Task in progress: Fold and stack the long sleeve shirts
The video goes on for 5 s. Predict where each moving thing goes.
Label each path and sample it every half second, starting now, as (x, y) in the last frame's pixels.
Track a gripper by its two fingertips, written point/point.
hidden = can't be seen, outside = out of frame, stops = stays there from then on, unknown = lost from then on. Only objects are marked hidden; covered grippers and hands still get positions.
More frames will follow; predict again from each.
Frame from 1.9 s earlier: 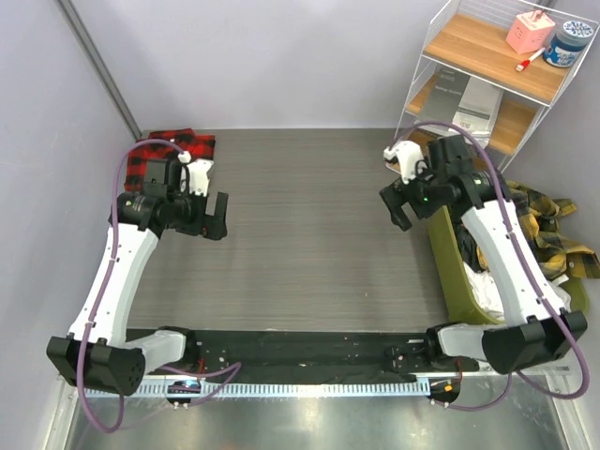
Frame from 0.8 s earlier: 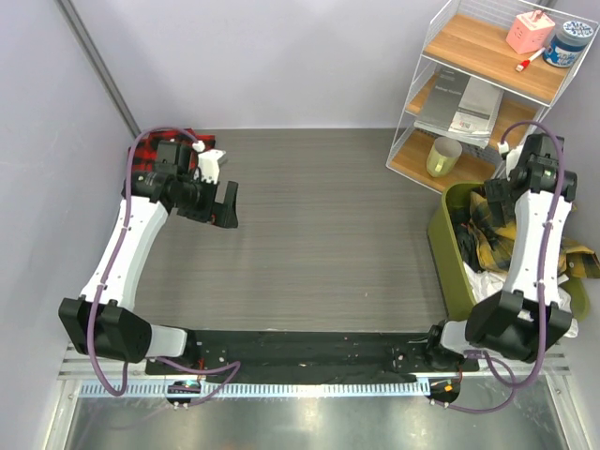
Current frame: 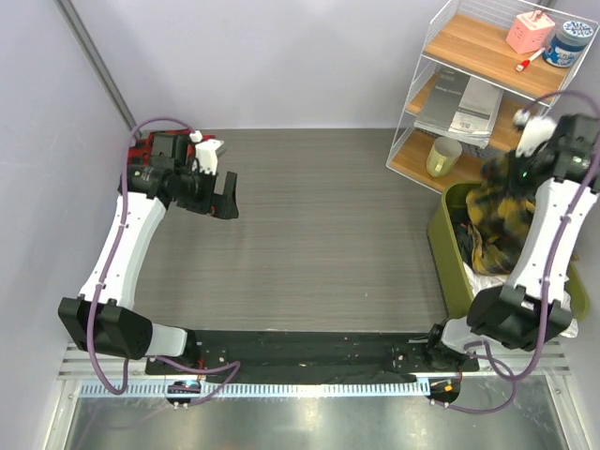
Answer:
yellow plaid long sleeve shirt: (506, 217) (464, 156) (438, 122) (432, 104) (369, 82) (290, 91) (271, 155) (284, 244) (284, 244) (283, 243) (285, 231)
robot's left gripper: (208, 207)/(238, 214) (203, 194)/(234, 195) (301, 164)/(322, 183) (438, 144)/(452, 160) (344, 15)/(345, 15) outside (262, 75)/(263, 75) (224, 224)/(243, 251) (229, 241)/(248, 260) (244, 256)/(259, 276) (226, 196)/(238, 206)
robot's right gripper: (505, 195)/(506, 195) (461, 77)/(462, 77) outside outside outside outside (315, 70)/(315, 70) (338, 209)/(361, 191) (336, 234)/(356, 222) (352, 252)/(355, 251) (382, 190)/(382, 190)

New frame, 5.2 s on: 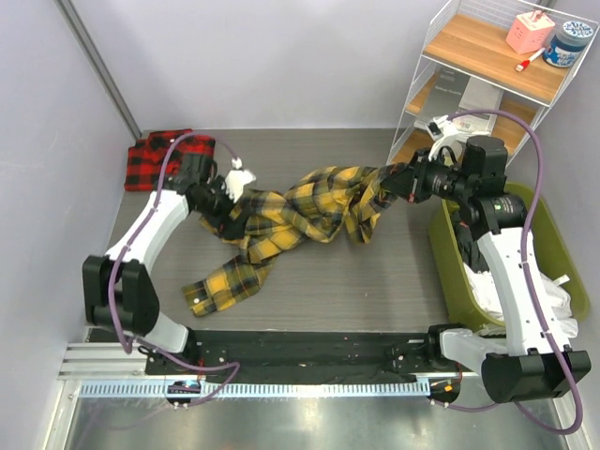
yellow plaid long sleeve shirt: (286, 225) (290, 225) (290, 224) (291, 223) (287, 218) (293, 150) (315, 127) (421, 272) (414, 271) (398, 248) (398, 248)
robot's left gripper: (226, 214)/(244, 235) (245, 228)/(252, 246) (260, 235)/(261, 244) (262, 225)/(263, 232) (250, 189)/(250, 189) (198, 73)/(198, 73) (145, 91)/(145, 91) (67, 99)/(67, 99) (243, 196)/(263, 219) (301, 230)/(315, 247) (332, 258)/(338, 277)
robot's right gripper: (384, 182)/(384, 182) (385, 174)/(385, 174) (384, 170)/(384, 170) (383, 166)/(383, 166) (389, 149)/(389, 149) (421, 35)/(421, 35) (512, 15)/(513, 15) outside (403, 93)/(403, 93) (437, 70)/(438, 70) (434, 70)/(435, 70)

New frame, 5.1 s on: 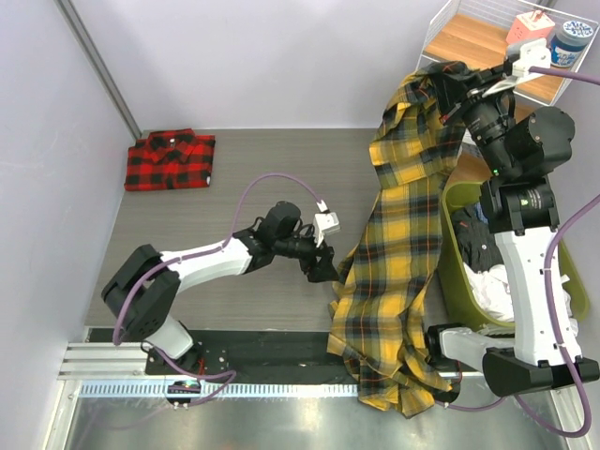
yellow plaid long sleeve shirt: (398, 247) (391, 238) (356, 214) (342, 217) (326, 218) (289, 226) (292, 234) (292, 234) (290, 233) (282, 232) (285, 231)
robot's left gripper: (332, 257)/(339, 277) (347, 264)/(349, 270) (247, 177)/(247, 177) (181, 186)/(181, 187) (145, 154)/(145, 154) (199, 133)/(201, 134) (191, 174)/(214, 188) (206, 247)/(218, 255) (190, 243)/(200, 249) (184, 235)/(194, 241) (180, 235)/(187, 239)
robot's right gripper: (435, 68)/(436, 68) (441, 64)/(441, 64) (462, 79)/(463, 78) (501, 108)/(502, 108) (541, 90)/(542, 89) (358, 85)/(366, 80) (370, 159)/(393, 145) (383, 234)/(392, 229) (384, 234)/(393, 229) (382, 235)/(391, 229) (402, 234)/(409, 227)

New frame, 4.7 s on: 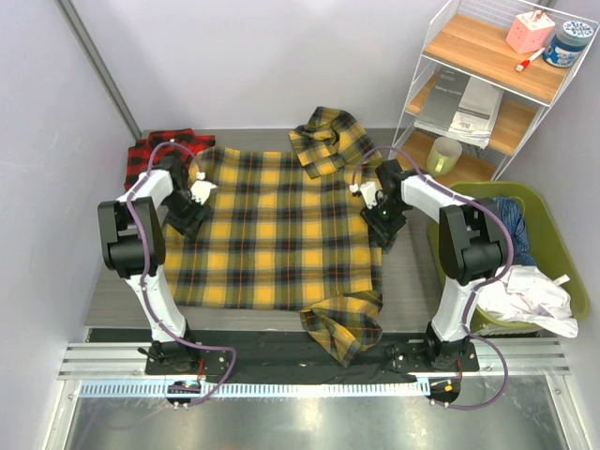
yellow plaid long sleeve shirt: (282, 232) (284, 230) (282, 230) (280, 230) (280, 226) (279, 217) (277, 215) (277, 216) (277, 217) (283, 237) (288, 253)
robot's left gripper: (185, 235)/(195, 240) (176, 232)/(182, 236) (204, 224)/(216, 241) (311, 315)/(294, 345) (325, 338)/(321, 344) (322, 227)/(322, 227) (274, 239)/(274, 239) (280, 230)/(280, 230) (280, 236)/(280, 236) (302, 331)/(302, 331) (296, 296)/(294, 310)
robot's right gripper: (380, 244)/(388, 238) (409, 223)/(416, 214) (388, 234)/(396, 225) (378, 263)/(386, 256) (377, 259)/(387, 253) (382, 213)/(399, 204) (378, 224)/(391, 216) (349, 228)/(359, 217) (357, 223)/(357, 222) (397, 265)/(398, 262) (396, 270)/(401, 259)

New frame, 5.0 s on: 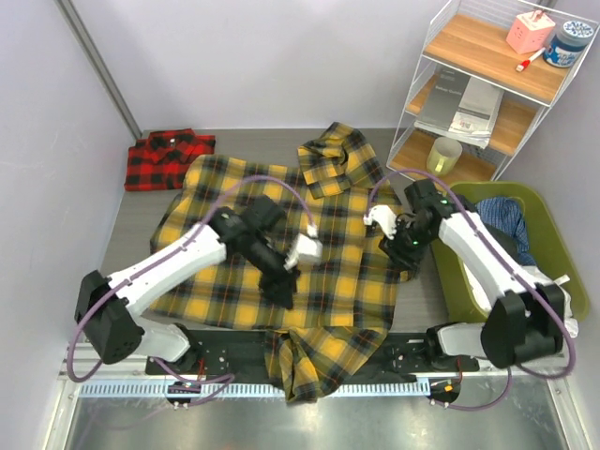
yellow plaid long sleeve shirt: (288, 253) (289, 253) (294, 258) (297, 259) (301, 270) (302, 274) (300, 274) stops
robot's left gripper: (296, 296)/(294, 309) (216, 254)/(223, 261) (208, 299)/(211, 305) (214, 240)/(220, 245) (201, 292)/(204, 297) (206, 203)/(217, 213) (284, 173)/(297, 177) (291, 170)/(296, 170) (295, 155)/(295, 155) (266, 114)/(280, 125) (202, 170)/(208, 181)
robot's right gripper: (396, 270)/(401, 259) (385, 275)/(390, 268) (408, 276)/(412, 264) (374, 240)/(381, 231) (378, 266)/(383, 256) (353, 171)/(363, 159) (337, 163)/(357, 150) (342, 157)/(362, 147) (344, 164)/(345, 164) (346, 160)/(346, 160) (348, 152)/(349, 151)

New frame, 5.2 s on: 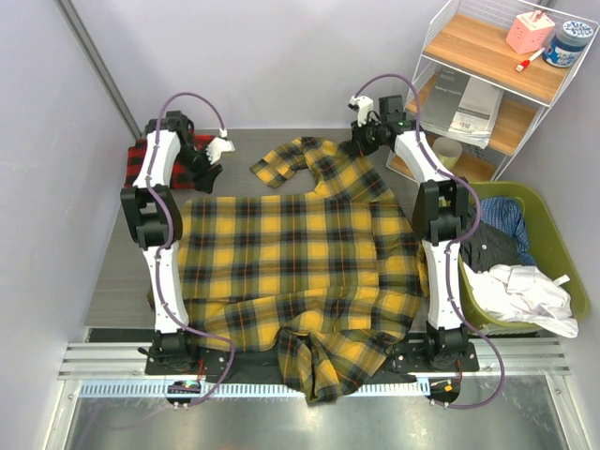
yellow plaid long sleeve shirt: (297, 270) (297, 270) (297, 267) (296, 263) (297, 263) (297, 262) (297, 262) (298, 260) (298, 257) (295, 262) (292, 274)
robot's left gripper: (207, 181)/(212, 192) (199, 192)/(201, 201) (199, 199)/(199, 199) (189, 190)/(189, 190) (184, 180)/(189, 190) (201, 186)/(205, 201) (204, 192)/(206, 204) (202, 196)/(203, 199) (199, 183)/(199, 183) (187, 188)/(187, 188) (183, 220)/(183, 220)
robot's right gripper: (349, 152)/(349, 151) (351, 152)/(351, 152) (353, 145)/(353, 145) (353, 136)/(353, 136) (357, 137)/(357, 136) (352, 145)/(352, 145) (352, 143)/(352, 143) (353, 143)/(353, 143) (360, 122)/(360, 122) (367, 150)/(367, 150) (366, 197)/(367, 197)

